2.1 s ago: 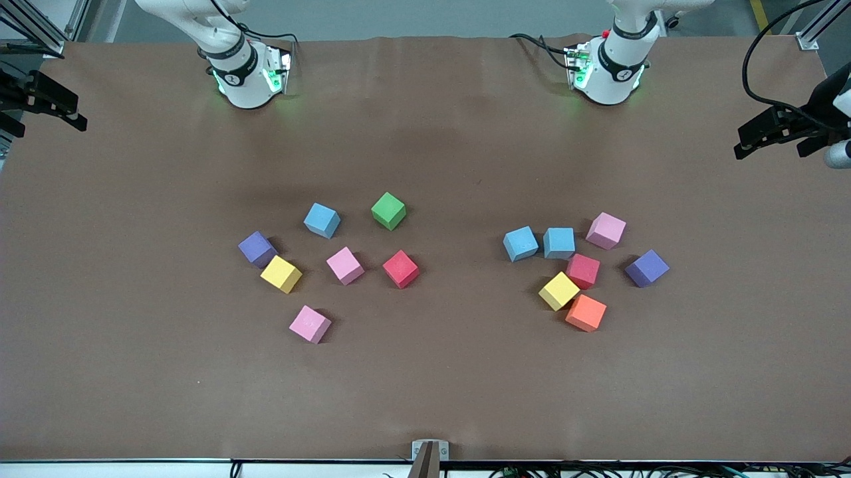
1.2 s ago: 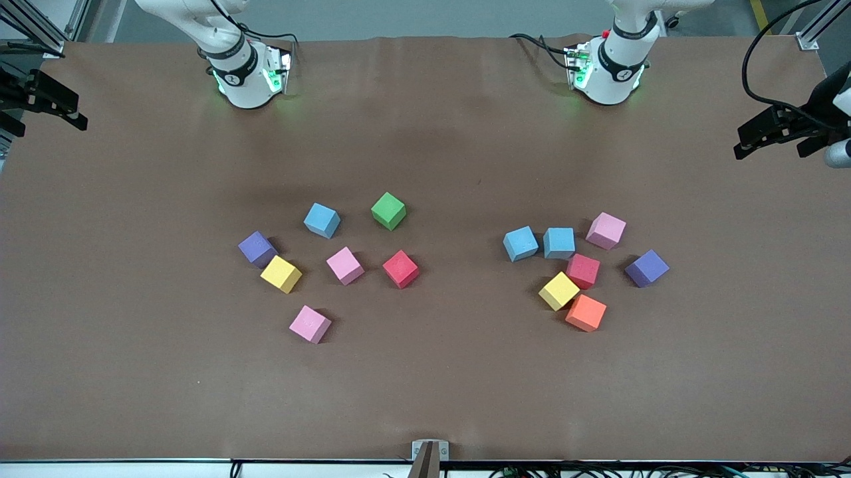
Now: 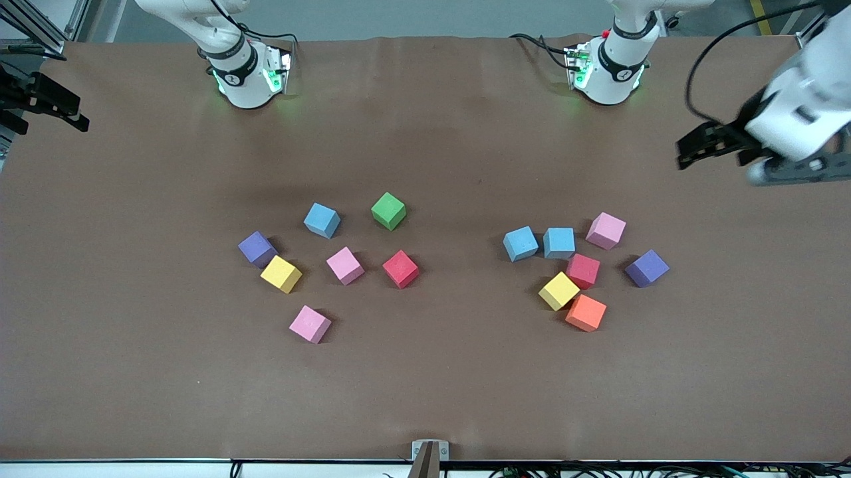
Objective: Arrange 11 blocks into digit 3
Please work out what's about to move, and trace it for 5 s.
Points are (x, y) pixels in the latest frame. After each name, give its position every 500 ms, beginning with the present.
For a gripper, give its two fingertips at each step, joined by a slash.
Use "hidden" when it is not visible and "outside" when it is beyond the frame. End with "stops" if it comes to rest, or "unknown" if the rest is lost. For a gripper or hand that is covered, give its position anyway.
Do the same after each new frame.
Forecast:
light blue cube: (520, 243) (520, 243) (520, 243) (520, 243) (520, 243) (520, 243) (519, 243) (502, 238) (455, 201) (435, 183) (428, 180)
robot's left gripper: (682, 166)/(737, 162) (584, 207)/(630, 198) (538, 224)/(575, 212) (518, 231)/(551, 220) (511, 243)/(543, 232) (505, 247)/(537, 235) (507, 247)/(528, 239) (493, 242)/(513, 236) (442, 196)/(463, 194) (424, 172)/(444, 172) (417, 174)/(436, 175)

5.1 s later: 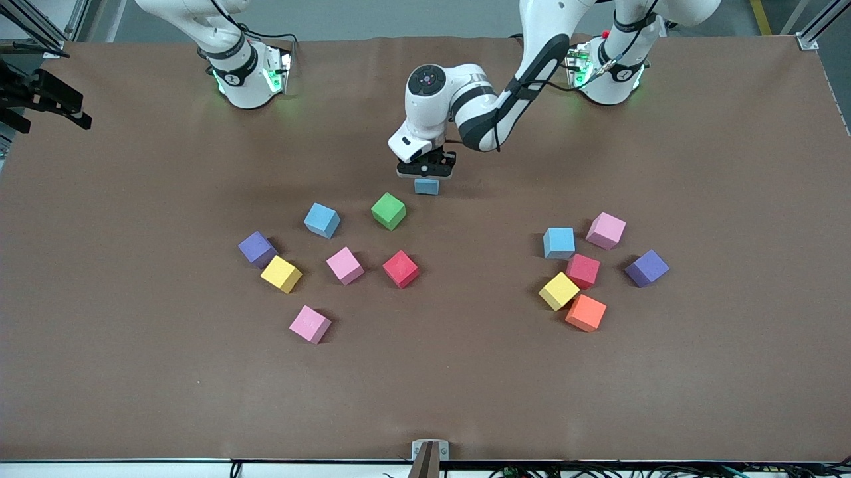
robot's left gripper: (417, 174)/(436, 176) (408, 175)/(441, 177) (440, 207)/(476, 207) (502, 228)/(539, 228) (539, 241)/(576, 243) (537, 241)/(572, 243) (542, 243)/(577, 245) (544, 243)/(579, 246) (544, 243)/(579, 246) (545, 251)/(581, 253) (547, 247)/(582, 253)
robot's right gripper: (31, 128)/(88, 125) (29, 128)/(86, 125) (29, 129)/(86, 125) (29, 128)/(86, 125) (31, 126)/(87, 127) (32, 126)/(87, 127) (32, 126)/(88, 127) (30, 126)/(86, 126) (34, 140)/(89, 141) (51, 176)/(103, 177) (76, 205)/(125, 207)

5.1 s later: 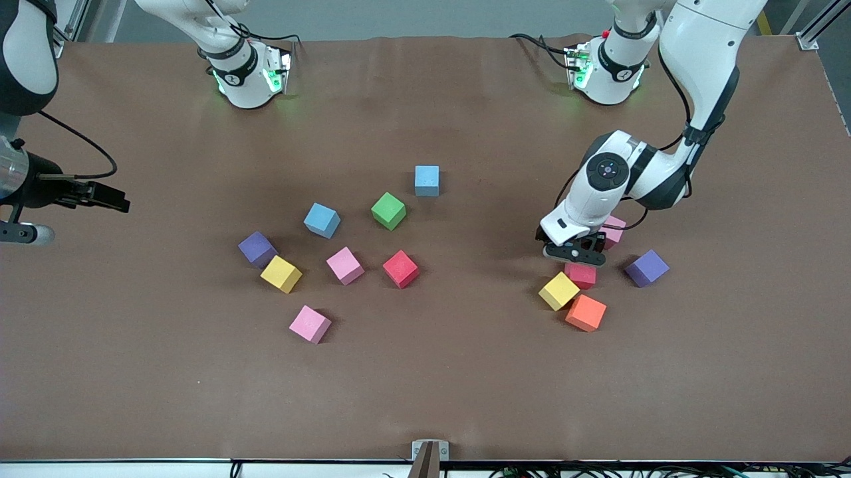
light blue cube: (558, 243) (558, 243) (556, 241) (537, 233) (493, 213) (470, 197) (460, 190) (456, 187) stops
robot's left gripper: (546, 246)/(582, 253) (546, 237)/(579, 251) (557, 234)/(581, 245) (527, 231)/(548, 233) (485, 215)/(501, 206) (466, 200)/(473, 185) (459, 198)/(458, 181) (456, 194)/(455, 177) (453, 193)/(452, 176) (452, 196)/(450, 176) (451, 199)/(450, 168)
robot's right gripper: (77, 203)/(125, 207) (137, 193)/(182, 207) (209, 188)/(250, 207) (281, 196)/(313, 219) (311, 205)/(341, 228) (344, 208)/(371, 231) (359, 210)/(385, 231) (367, 207)/(391, 227) (373, 202)/(397, 222) (375, 204)/(395, 220) (376, 203)/(387, 217)

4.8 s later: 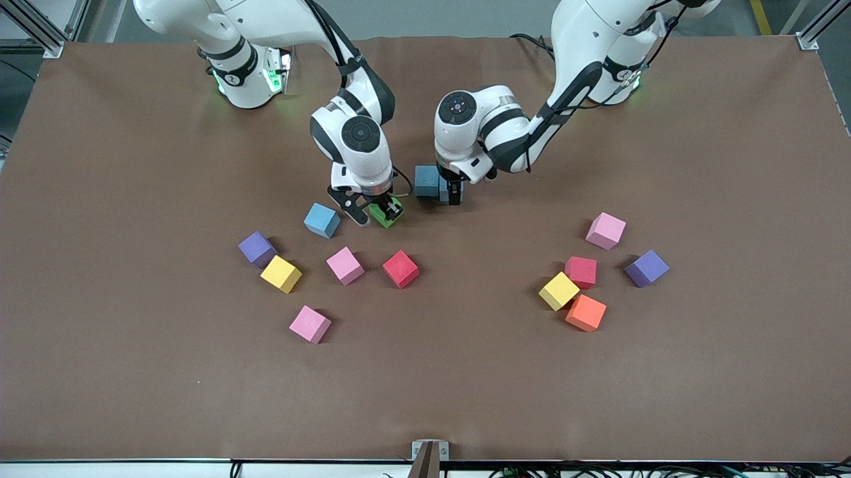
green cube: (386, 210) (383, 209) (385, 197) (390, 188) (396, 186) (399, 186) stops
robot's left gripper: (453, 200)/(451, 171) (452, 187)/(453, 156) (496, 213)/(505, 179) (531, 253)/(551, 222) (548, 292)/(570, 264) (548, 300)/(570, 272) (541, 299)/(562, 273) stops
robot's right gripper: (376, 204)/(389, 217) (376, 201)/(384, 217) (377, 189)/(379, 206) (387, 177)/(389, 194) (390, 177)/(392, 194) (393, 177)/(395, 193) stops

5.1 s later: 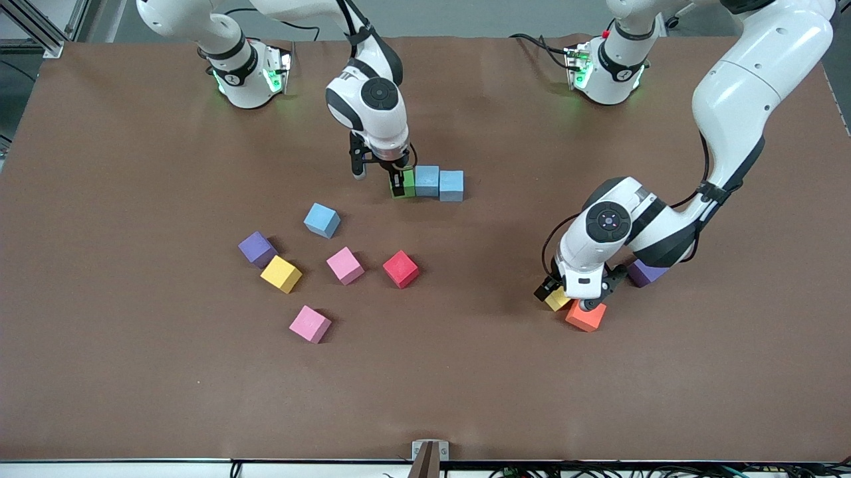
light blue cube: (322, 220) (322, 220) (322, 220) (322, 220) (322, 220) (322, 220) (322, 220) (322, 220) (324, 220) (332, 219) (370, 215)
robot's left gripper: (543, 294)/(567, 269) (541, 291)/(564, 267) (545, 295)/(569, 273) (553, 300)/(580, 281) (550, 304)/(578, 284) (553, 302)/(571, 288) (558, 307)/(574, 294) (563, 307)/(579, 292) (553, 307)/(569, 292) stops
robot's right gripper: (397, 171)/(399, 193) (395, 166)/(399, 195) (388, 165)/(393, 195) (366, 168)/(376, 199) (334, 186)/(360, 208) (299, 207)/(331, 221) (297, 214)/(327, 227) (299, 219)/(329, 231) (304, 220)/(328, 230) (317, 219)/(335, 225) (359, 219)/(379, 222)

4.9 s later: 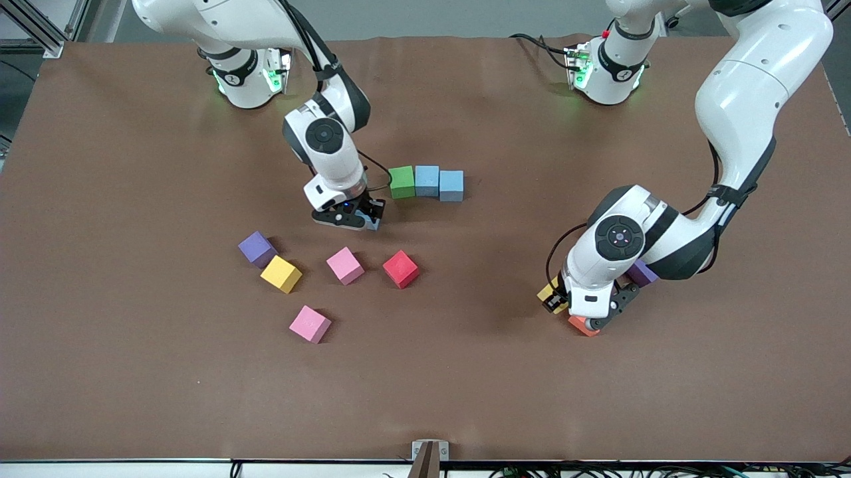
light blue cube: (367, 215) (386, 218) (396, 215) (403, 210) stops
robot's right gripper: (354, 217)/(374, 220) (373, 223)/(393, 224) (385, 220)/(405, 220) (392, 215)/(412, 214) (393, 212)/(413, 211) stops

